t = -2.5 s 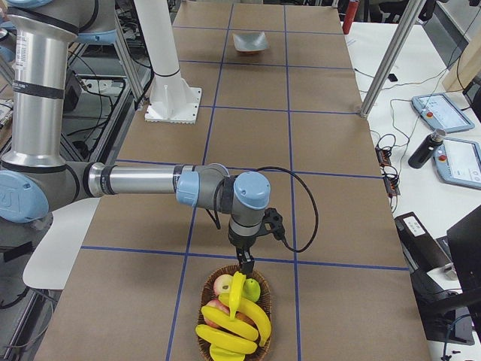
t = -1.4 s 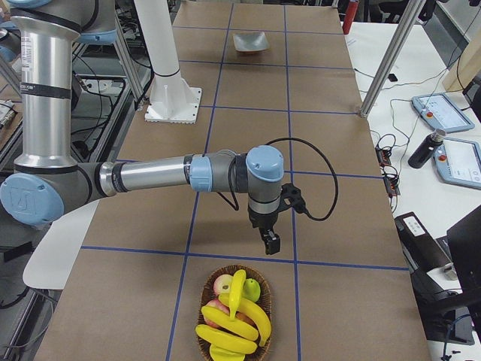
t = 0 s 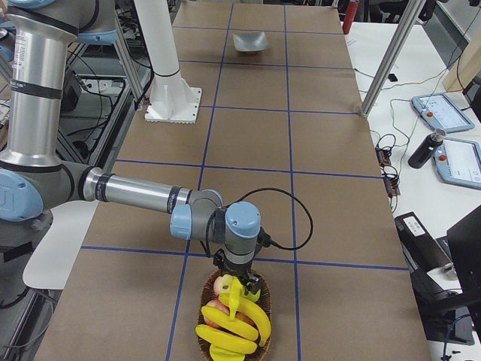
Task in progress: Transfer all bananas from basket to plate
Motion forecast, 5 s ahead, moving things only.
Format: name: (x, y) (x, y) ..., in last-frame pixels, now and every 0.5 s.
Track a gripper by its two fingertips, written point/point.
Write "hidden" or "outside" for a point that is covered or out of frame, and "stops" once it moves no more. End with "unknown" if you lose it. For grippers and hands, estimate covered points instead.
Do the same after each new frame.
small yellow banana: (236, 293) (231, 296) (240, 284) (257, 263) (274, 242) (284, 198) (291, 140) (288, 106) (283, 82) (278, 77) (274, 71)
robot's left gripper: outside outside outside outside outside outside outside/(274, 2) (279, 18)/(278, 16) (279, 36)/(284, 32) (279, 53)/(288, 49) (275, 63)/(286, 58)
robot's right gripper: (224, 275)/(246, 292) (225, 278)/(245, 292) (234, 282)/(245, 289) (249, 266)/(260, 273) (273, 238)/(283, 245) (294, 194)/(302, 202) (294, 132)/(300, 139) (288, 95)/(292, 101) (280, 80)/(285, 85) (274, 71)/(278, 73) (268, 69)/(273, 70)

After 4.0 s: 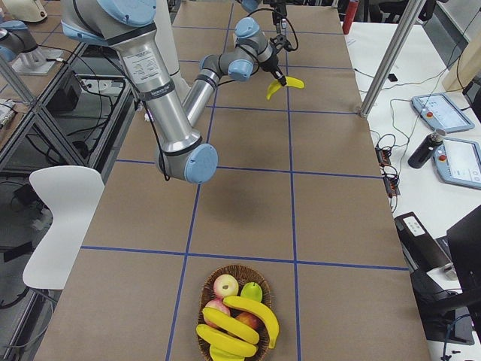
small yellow banana: (283, 83) (279, 77) (274, 72) (272, 68) (271, 66) (271, 60) (271, 54) (262, 45) (253, 36) (246, 30) (249, 34)
robot's left gripper: (279, 35)/(284, 31) (279, 52)/(288, 48) (276, 62)/(287, 58) (271, 69)/(283, 64) (272, 74)/(277, 72) (272, 72)/(277, 70) (272, 64)/(276, 62) (262, 45)/(266, 43) (250, 39)/(252, 39) (247, 38)/(247, 38) (249, 40)/(249, 41)
robot's right gripper: (281, 80)/(285, 85) (274, 72)/(279, 74) (269, 69)/(273, 70) (266, 66)/(270, 68) (265, 64)/(270, 66) (261, 61)/(270, 66) (268, 70)/(279, 78) (282, 88)/(294, 99) (296, 112)/(310, 124) (300, 128)/(317, 141) (300, 133)/(317, 145)

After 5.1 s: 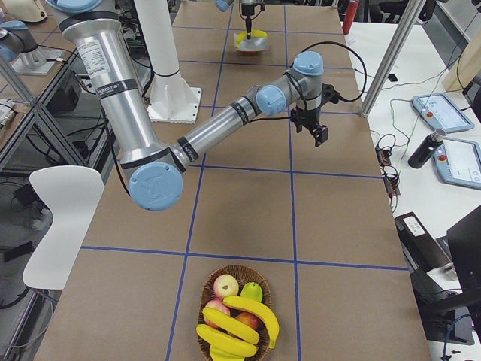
robot's left gripper: (249, 41)/(249, 42) (250, 41)/(251, 43) (253, 37)/(254, 39) (257, 30)/(258, 31) (259, 26)/(259, 27) stops
robot's right gripper: (300, 133)/(317, 145) (300, 133)/(317, 145) (300, 133)/(317, 146) (299, 139)/(316, 152) (288, 182)/(304, 200) (258, 248)/(267, 275) (234, 291)/(233, 323) (227, 303)/(219, 335) (222, 306)/(213, 337) (219, 306)/(211, 332) (219, 306)/(213, 328)

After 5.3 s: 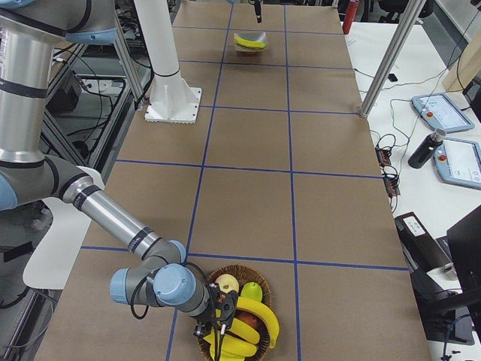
medium yellow banana: (232, 325) (241, 318) (250, 310) (267, 284) (283, 259) (299, 212) (314, 153) (309, 113) (303, 77) (292, 66) (281, 55)
robot's left gripper: (260, 25)/(259, 26) (260, 25)/(259, 26) (260, 25)/(259, 26) (260, 25)/(259, 26) (260, 25)/(260, 26) (269, 28)/(266, 27) (272, 37)/(270, 33) (269, 49)/(270, 43) (269, 51)/(273, 43) (271, 55)/(278, 47) (277, 57)/(287, 48)
robot's right gripper: (220, 307)/(215, 325) (225, 307)/(222, 320) (234, 298)/(233, 312) (246, 285)/(245, 299) (261, 258)/(261, 272) (279, 209)/(284, 221) (298, 153)/(305, 161) (297, 110)/(302, 118) (289, 75)/(293, 83) (276, 63)/(279, 70) (265, 53)/(268, 61)

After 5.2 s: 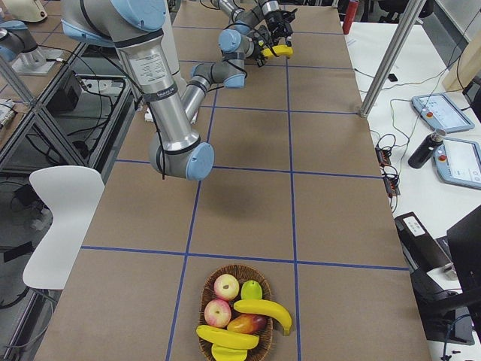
medium yellow banana: (277, 50) (276, 50) (274, 49) (272, 44) (270, 40) (262, 34) (253, 28) (253, 32) (252, 37) stops
robot's left gripper: (278, 58)/(289, 49) (278, 59)/(288, 50) (281, 58)/(285, 54) (282, 57)/(286, 53) (279, 51)/(283, 48) (270, 41)/(272, 40) (259, 35)/(260, 36) (258, 34)/(258, 36) (259, 31)/(258, 35) (260, 29)/(260, 32) (262, 29)/(261, 32)
robot's right gripper: (262, 51)/(265, 59) (260, 49)/(263, 57) (260, 48)/(264, 58) (262, 49)/(269, 67) (280, 73)/(286, 91) (287, 113)/(295, 130) (283, 148)/(294, 166) (283, 165)/(295, 183) (284, 166)/(297, 186) (283, 207)/(297, 229) (277, 254)/(290, 279)

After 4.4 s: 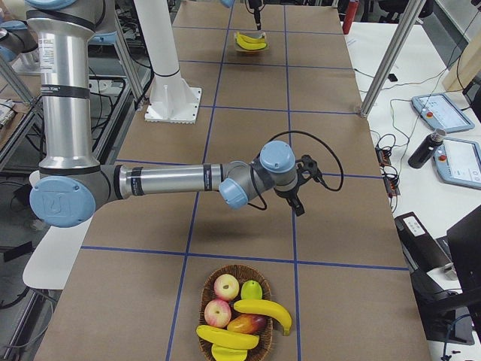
large curved yellow banana: (267, 309) (267, 309) (267, 309) (266, 310) (265, 313) (265, 315) (273, 309) (283, 277) (294, 212) (305, 148) (302, 99)
robot's left gripper: (259, 29)/(259, 33) (262, 29)/(261, 32) (262, 29)/(262, 31) (263, 29)/(263, 31) (264, 29)/(263, 32) (264, 29)/(264, 32) (264, 29)/(264, 32) (265, 30)/(264, 32) (272, 37)/(269, 37) (272, 48)/(270, 45) (271, 52)/(273, 46)
robot's right gripper: (284, 191)/(297, 212) (277, 246)/(290, 270) (283, 278)/(293, 305) (279, 292)/(285, 320) (267, 301)/(272, 328) (265, 307)/(267, 326) (270, 305)/(273, 318) (291, 285)/(295, 298) (318, 224)/(324, 235) (318, 144)/(325, 152) (295, 89)/(300, 97)

